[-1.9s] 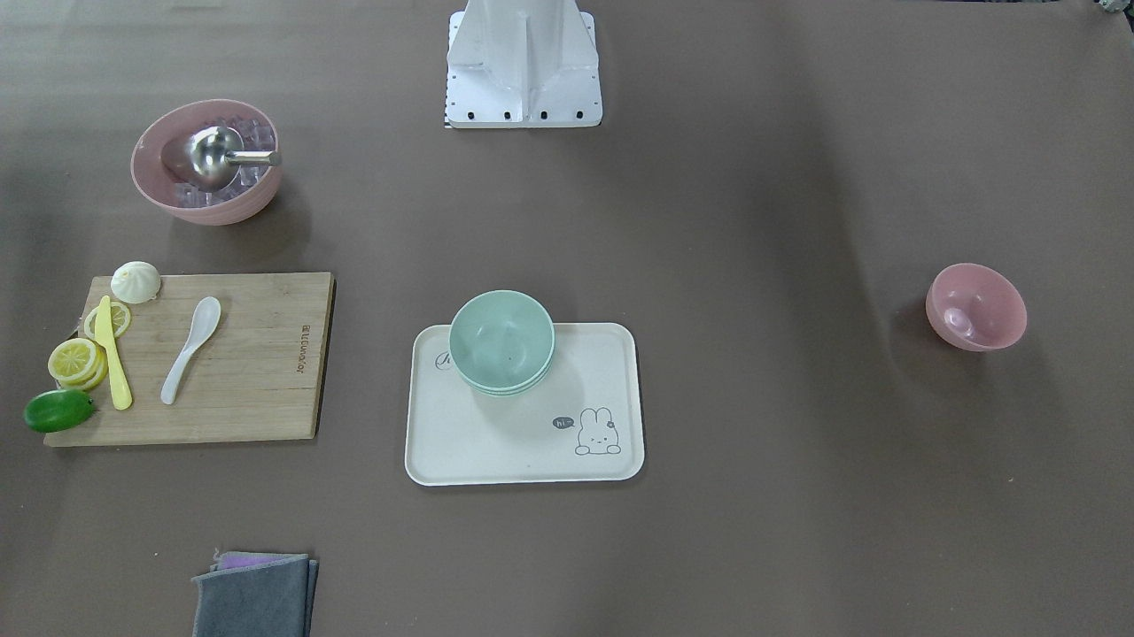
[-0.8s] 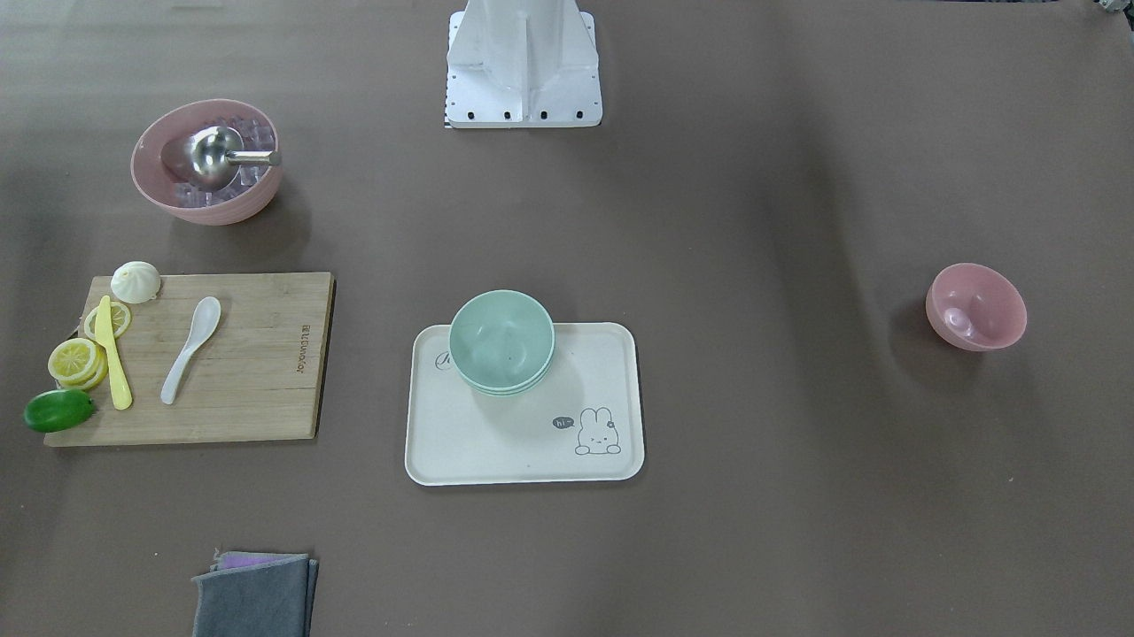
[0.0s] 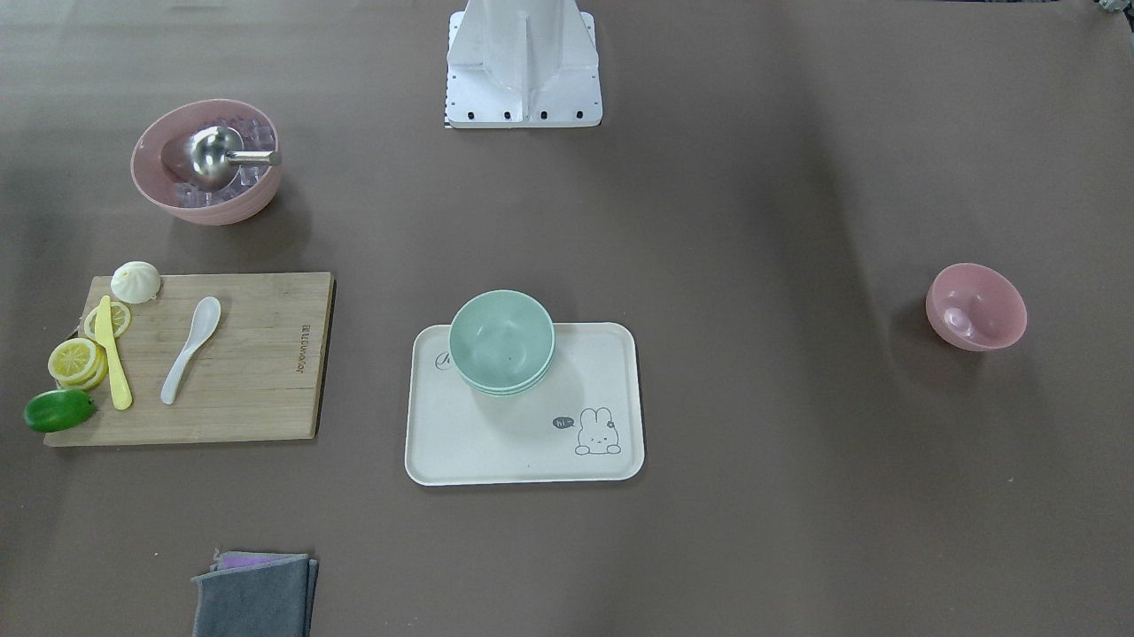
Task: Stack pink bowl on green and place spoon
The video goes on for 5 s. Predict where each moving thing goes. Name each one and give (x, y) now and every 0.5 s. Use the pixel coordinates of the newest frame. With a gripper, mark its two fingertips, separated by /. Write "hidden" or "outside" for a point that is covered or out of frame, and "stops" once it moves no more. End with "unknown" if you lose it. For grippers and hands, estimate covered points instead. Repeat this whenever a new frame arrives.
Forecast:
small pink bowl: (976, 308) (976, 308) (976, 308) (976, 308) (976, 308) (976, 308) (972, 312) (964, 315) (919, 320) (855, 322) (679, 310)
robot's left gripper: outside outside outside outside/(1127, 220) (1118, 272)/(1058, 272) (1073, 314)/(1010, 317) (1042, 312)/(997, 313) (1009, 311)/(1006, 311) (967, 316)/(964, 316) (778, 298)/(775, 299) (621, 286)/(617, 287)
robot's right gripper: outside outside outside outside (118, 345)/(50, 349) (170, 347)/(104, 349) (179, 348)/(114, 350) (183, 350)/(118, 352) (193, 354)/(128, 357) (217, 357)/(153, 356) (215, 362)/(163, 356)

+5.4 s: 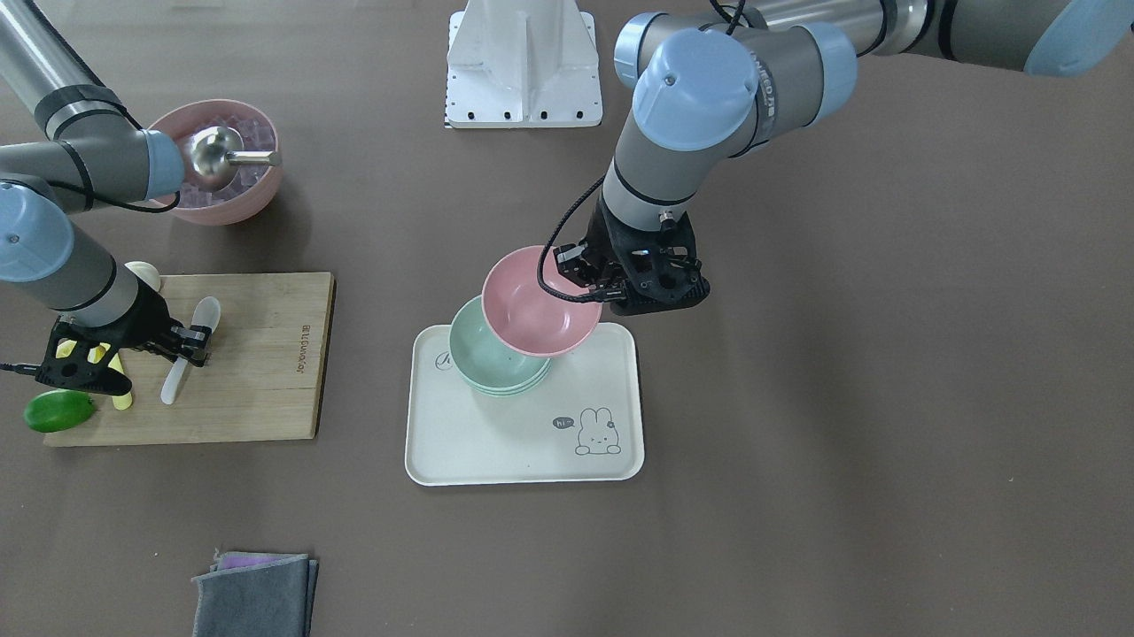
small pink bowl: (540, 301) (516, 315) (493, 328) (495, 331) stops
white spoon: (193, 345) (194, 344) (198, 343) (251, 345) (304, 346) (357, 347) (399, 349) (441, 352) (483, 354) stops
robot's left gripper: (584, 291)/(581, 291) (551, 299)/(548, 300) (536, 314)/(532, 315) (533, 321)/(527, 322) (679, 289)/(619, 287) (853, 247)/(789, 242) (879, 245)/(814, 241) (920, 246)/(855, 243) (1045, 238)/(974, 231) outside/(1077, 226) outside/(1125, 206)
robot's right gripper: (211, 363)/(178, 358) (201, 360)/(190, 358) (203, 359)/(191, 358) (208, 359)/(197, 358) (265, 368)/(254, 367) (415, 360)/(404, 356) (475, 360)/(464, 355) (416, 373)/(373, 357) (167, 385)/(99, 376) outside outside

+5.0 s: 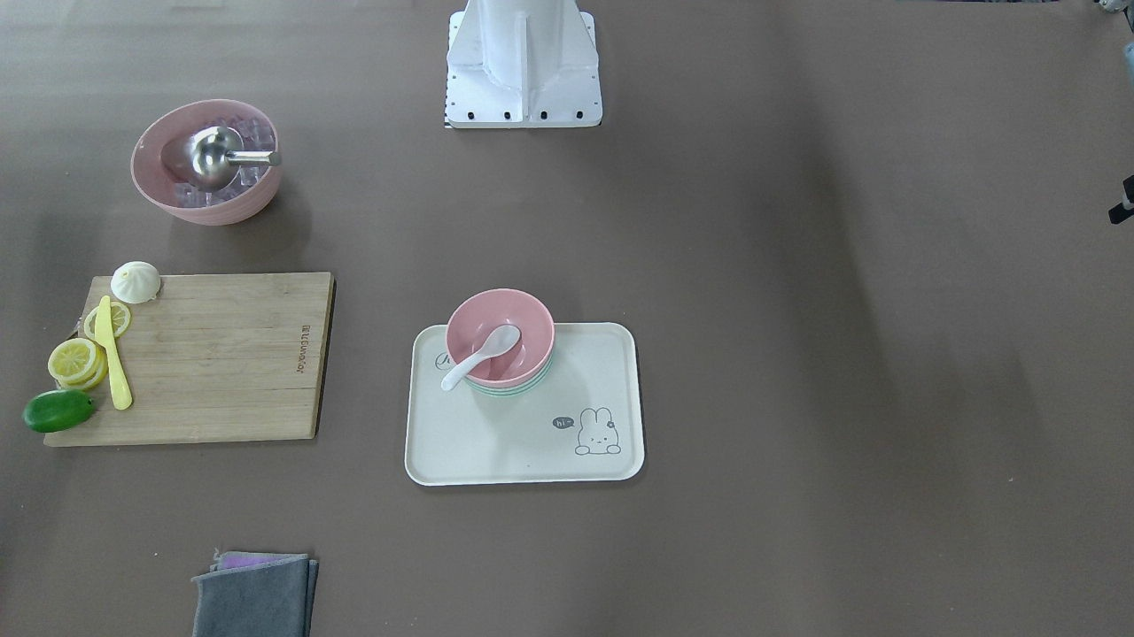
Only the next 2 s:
robot's left gripper: outside/(1124, 207) outside outside stops

